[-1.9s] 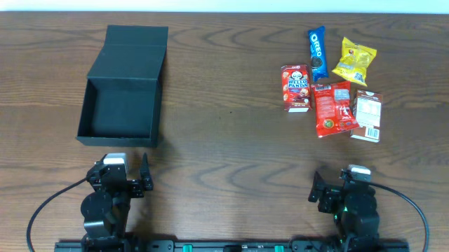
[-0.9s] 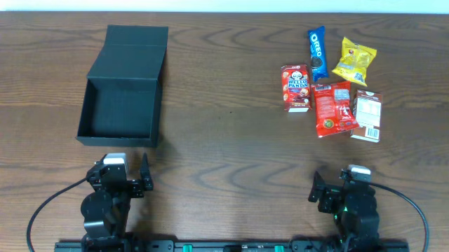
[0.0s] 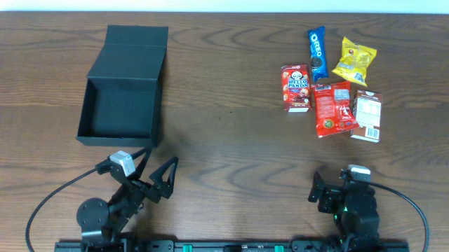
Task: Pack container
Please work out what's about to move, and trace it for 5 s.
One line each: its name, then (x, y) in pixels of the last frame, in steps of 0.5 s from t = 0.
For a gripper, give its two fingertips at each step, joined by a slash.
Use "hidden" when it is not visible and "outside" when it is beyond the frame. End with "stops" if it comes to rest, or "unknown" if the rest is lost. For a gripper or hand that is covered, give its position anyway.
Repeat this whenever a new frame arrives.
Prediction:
black box with open lid: (126, 87) (126, 87) (126, 87) (126, 87) (126, 87) (136, 78) (188, 74) (212, 78) (216, 80) stops
robot's left gripper: (151, 147)/(175, 157) (140, 127)/(170, 132) (143, 100)/(175, 108) (151, 108)/(163, 111) (152, 112)/(160, 114) (159, 107)/(160, 107) (213, 93)/(214, 93) (241, 103)/(242, 103) (235, 100)/(264, 99) (176, 70)/(212, 78) (148, 104)/(149, 104)

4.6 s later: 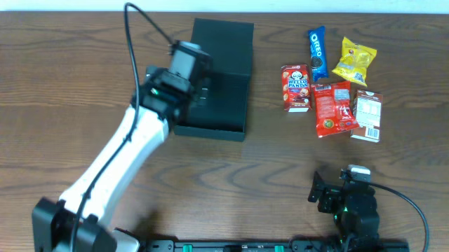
robot's left gripper: (156, 78)/(189, 85) (156, 111)/(157, 111) (176, 120)/(177, 120) (175, 120)/(176, 120) (157, 88)/(157, 88) (155, 94)/(156, 94) (155, 91)/(156, 91) (133, 72)/(165, 69) stops
robot's right gripper: (316, 172)/(352, 178) (316, 172)/(352, 178) (316, 172)/(352, 178) (316, 172)/(352, 178) (316, 172)/(352, 178) (312, 154)/(342, 161) (308, 138)/(329, 146) (318, 56)/(352, 62) (312, 28)/(344, 27) (302, 46)/(332, 45) (305, 55)/(326, 54)

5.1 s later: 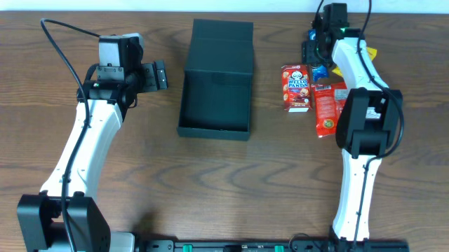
blue Oreo pack: (318, 54) (316, 52) (311, 40) (274, 34) (217, 78) (210, 98) (216, 103) (219, 109) (215, 122) stops
robot's left gripper: (130, 74)/(163, 71) (124, 74)/(157, 70) (123, 73)/(156, 69) (95, 75)/(128, 67) (63, 83)/(95, 70) (63, 83)/(96, 70) (63, 83)/(96, 70) (65, 82)/(98, 70) (65, 82)/(98, 70) (65, 82)/(98, 70) (69, 81)/(101, 70)
robot's right gripper: (306, 56)/(325, 55) (309, 57)/(321, 56) (315, 30)/(327, 30) (263, 43)/(274, 36) (214, 86)/(221, 76) (208, 107)/(213, 97) (219, 111)/(224, 102) (215, 119)/(220, 110) (211, 130)/(216, 120) (207, 127)/(213, 114) (196, 100)/(196, 100)

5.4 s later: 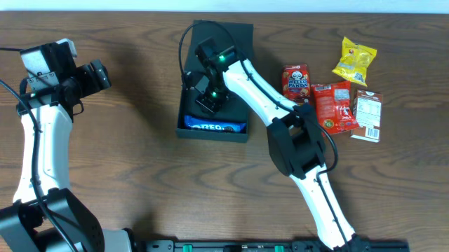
yellow snack bag: (354, 62) (354, 62) (354, 62) (354, 62) (354, 62) (354, 62) (354, 62) (351, 62) (350, 59) (311, 61) (245, 67)
robot's right gripper: (204, 113)/(204, 113) (212, 125)/(212, 125) (202, 122)/(202, 122) (198, 124)/(198, 124) (201, 81)/(201, 81) (331, 46)/(338, 45) (342, 43)/(369, 49) (342, 54)/(366, 66) (347, 62)/(353, 65) (351, 45)/(352, 45) (243, 59)/(244, 59)

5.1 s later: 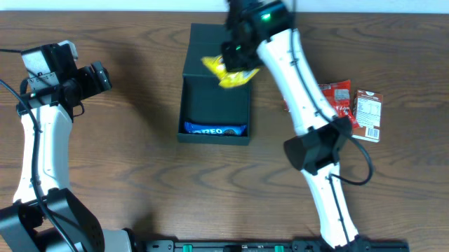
black box with open lid: (217, 85) (217, 85) (214, 83) (206, 79) (201, 76) (201, 77) (201, 77) stops
blue Oreo pack: (215, 129) (215, 129) (211, 127) (204, 123) (199, 120) (200, 121) (201, 122) (201, 122) (199, 122) stops
yellow snack bag: (232, 68) (211, 88) (199, 99) (191, 99) (186, 97) (187, 99) (189, 100) (189, 100) (188, 100) stops
robot's left gripper: (75, 84)/(106, 73) (75, 84)/(106, 73) (75, 85)/(107, 74) (76, 87)/(108, 76) (84, 94)/(115, 83) (103, 94)/(132, 85) (105, 91)/(133, 82) (146, 80)/(174, 83) (204, 96)/(205, 97) (188, 103)/(188, 104) (183, 82)/(184, 83)
robot's right gripper: (229, 70)/(230, 70) (208, 98)/(209, 98) (200, 102)/(200, 102) (186, 94)/(191, 95) (183, 85)/(190, 85) (183, 106)/(183, 106) (186, 100)/(186, 100) (257, 51)/(257, 51) (319, 54)/(319, 54) stops

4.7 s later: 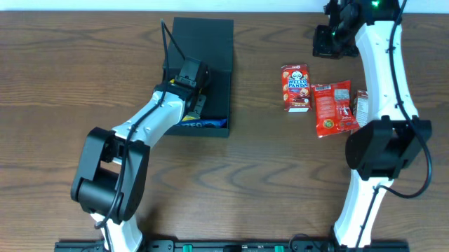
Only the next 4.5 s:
red snack bag: (334, 109) (334, 109) (334, 109) (334, 109) (333, 109) (335, 98) (290, 92) (244, 87) (210, 84) (216, 96)
robot's left gripper: (185, 100)/(186, 100) (185, 93)/(186, 94) (187, 100)/(188, 100) (189, 100)/(189, 100) (190, 100)/(190, 100) (192, 100)/(192, 100) (164, 42)/(164, 42) (130, 87)/(131, 87) (160, 95)/(160, 95) (165, 94)/(165, 94)
robot's right gripper: (319, 53)/(319, 53) (319, 54)/(319, 54) (320, 61)/(320, 61) (340, 95)/(359, 97) (335, 111)/(348, 113) (344, 104)/(344, 104) (312, 57)/(312, 57) (237, 62)/(237, 62) (215, 90)/(215, 90) (226, 100)/(226, 100)

